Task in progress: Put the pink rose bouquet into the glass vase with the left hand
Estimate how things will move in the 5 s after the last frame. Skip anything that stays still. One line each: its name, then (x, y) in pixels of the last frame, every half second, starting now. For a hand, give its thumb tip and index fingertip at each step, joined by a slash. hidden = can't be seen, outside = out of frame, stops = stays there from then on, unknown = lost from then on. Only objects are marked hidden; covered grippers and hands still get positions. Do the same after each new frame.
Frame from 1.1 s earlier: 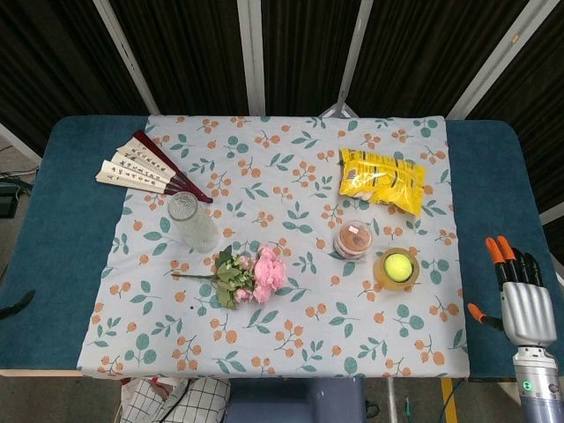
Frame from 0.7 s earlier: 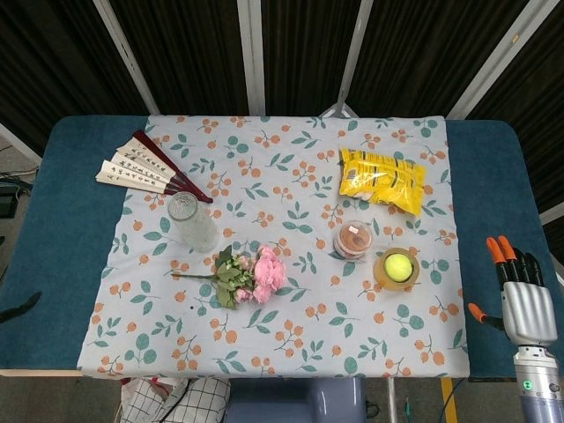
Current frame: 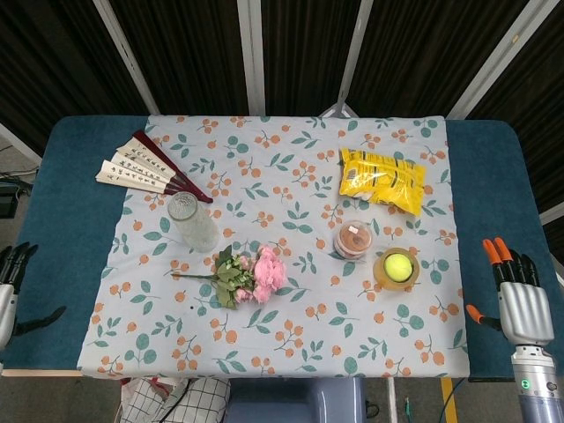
pink rose bouquet: (244, 276) (244, 276) (244, 276) (244, 276) (244, 276) (244, 276) (245, 274) (253, 265) (262, 243) (247, 189) (216, 155)
left robot hand: (64, 308)/(37, 246) (123, 311)/(119, 248) (178, 310)/(183, 250) (213, 307)/(222, 250) (235, 304)/(247, 250) (245, 301)/(258, 251) (248, 294)/(260, 256) (253, 284)/(265, 248) (265, 263)/(268, 222) (247, 216)/(232, 160) (214, 184)/(185, 130)
right robot hand: (468, 307)/(486, 241) (470, 306)/(489, 240) (473, 305)/(494, 238) (477, 304)/(499, 238) (479, 304)/(503, 237) (482, 303)/(506, 237) (480, 305)/(504, 238) (479, 305)/(502, 238) (476, 305)/(497, 239) stops

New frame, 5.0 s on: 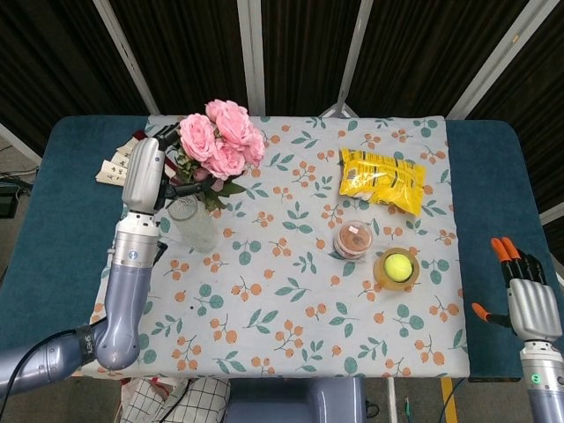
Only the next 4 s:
pink rose bouquet: (214, 153) (211, 152) (211, 151) (220, 153) (219, 164) (204, 177) (198, 190) (193, 191) (193, 191)
left robot hand: (211, 182)/(182, 129) (209, 178)/(177, 130) (210, 177)/(175, 127) (216, 178)/(183, 127) (214, 188)/(185, 136) (196, 203)/(177, 146) (180, 221)/(167, 160) (135, 239)/(120, 184) (66, 288)/(39, 242)

